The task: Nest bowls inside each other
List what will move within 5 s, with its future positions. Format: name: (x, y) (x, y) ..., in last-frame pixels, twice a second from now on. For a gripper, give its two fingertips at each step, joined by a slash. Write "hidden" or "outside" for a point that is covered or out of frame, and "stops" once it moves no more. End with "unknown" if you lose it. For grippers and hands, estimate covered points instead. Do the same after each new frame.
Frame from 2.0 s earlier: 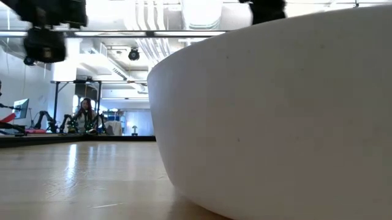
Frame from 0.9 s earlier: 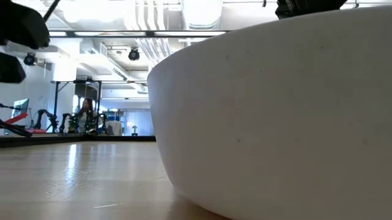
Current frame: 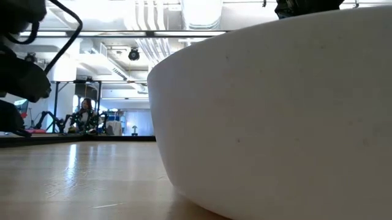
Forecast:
beige bowl: hidden (21, 50) (139, 0) (190, 0) (215, 7) (222, 18) (225, 25) (219, 46) (216, 52) (213, 59) (207, 63)
robot's left gripper: outside (24, 97)/(24, 96) (149, 10)/(149, 10) (201, 24)/(201, 24) (207, 36)/(207, 36) (208, 59)/(208, 59) (203, 62)/(203, 62) (196, 76)/(196, 76) (194, 81)/(199, 76) (191, 76)/(201, 65) (186, 79)/(196, 70)
robot's right gripper: (265, 59)/(268, 63) (266, 59)/(269, 63) (265, 64)/(268, 67) (270, 47)/(273, 51) (284, 36)/(285, 40) (285, 45)/(286, 49) stops

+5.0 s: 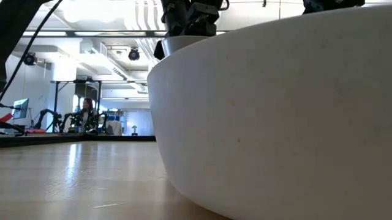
beige bowl: (207, 63) (202, 66) stops
robot's left gripper: (186, 79)/(196, 70) (183, 70)/(192, 63) (176, 70)/(185, 65) (171, 42)/(178, 36) (138, 36)/(144, 25) (134, 31)/(137, 15) (147, 23)/(148, 5) (120, 12)/outside (98, 21)/outside (93, 40)/(87, 20) (92, 44)/(86, 24)
robot's right gripper: (285, 43)/(287, 48) (285, 43)/(287, 47) (286, 45)/(287, 49) (278, 34)/(280, 39) (264, 29)/(265, 36) outside outside outside/(296, 4) (338, 9)/(343, 35) (315, 12)/(328, 53) (311, 63)/(327, 93)

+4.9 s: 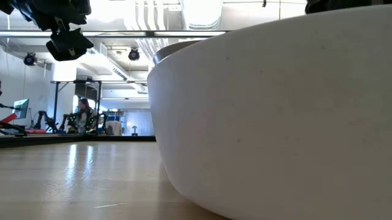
white bowl: (306, 116) (293, 111) (297, 77) (276, 46) (236, 22) (212, 16) (211, 37) (206, 49) (197, 48) (198, 52) (198, 56)
beige bowl: (200, 67) hidden hidden hidden hidden (200, 67) (201, 65) (201, 62) (198, 59) stops
robot's left gripper: (92, 44)/(86, 24) (92, 46)/(87, 26) (99, 43)/(94, 22) (97, 43)/(92, 21) (98, 43)/(93, 22) (113, 35)/(110, 13) (129, 36)/(128, 14) (136, 38)/(137, 17) (139, 38)/(140, 17) (139, 40)/(141, 19) (142, 37)/(142, 16)
robot's right gripper: (311, 51)/(328, 83) (306, 101)/(325, 131) (319, 126)/(329, 140) (322, 115)/(322, 115) (250, 30)/(250, 30) (226, 38)/(226, 38) (221, 58)/(221, 58) (210, 62)/(210, 62) (203, 72)/(204, 74) (193, 35)/(196, 42) (185, 55)/(185, 55)

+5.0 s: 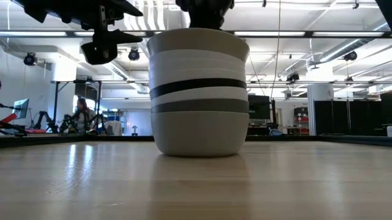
white bowl: (198, 56) (199, 53) (200, 52) (202, 51) (204, 50) (207, 49) (209, 50) stops
beige bowl: (198, 59) (198, 59) (198, 59) (200, 57) (202, 55) (205, 54) (207, 54) (208, 56) stops
stack of nested bowls: (198, 103) (198, 103) (198, 103) (202, 103) (205, 102) (209, 102) (213, 102) stops
robot's left gripper: (142, 37)/(142, 16) (142, 38)/(143, 17) (142, 38)/(143, 16) (143, 39)/(144, 18) (144, 40)/(145, 19) (161, 59)/(164, 40) (168, 22)/(168, 1) (158, 25)/(159, 5) (158, 14)/outside outside outside
robot's right gripper: (185, 55)/(185, 55) (182, 64)/(182, 64) (198, 40)/(198, 40) (230, 33)/(230, 33) (228, 35)/(228, 35) (229, 38)/(229, 38) (237, 39)/(237, 39) (245, 50)/(245, 50) (234, 25)/(234, 25) outside outside

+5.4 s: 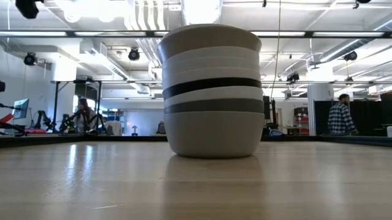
robot's left gripper: outside (89, 8)/outside (96, 16)/outside (101, 31)/(96, 14) (104, 75)/(102, 58) (103, 86)/(102, 70) (102, 95)/(103, 81) (102, 100)/(102, 85) stops
robot's right gripper: outside outside outside (312, 16)/(312, 16) (298, 65)/(298, 65) (296, 74)/(296, 74) stops

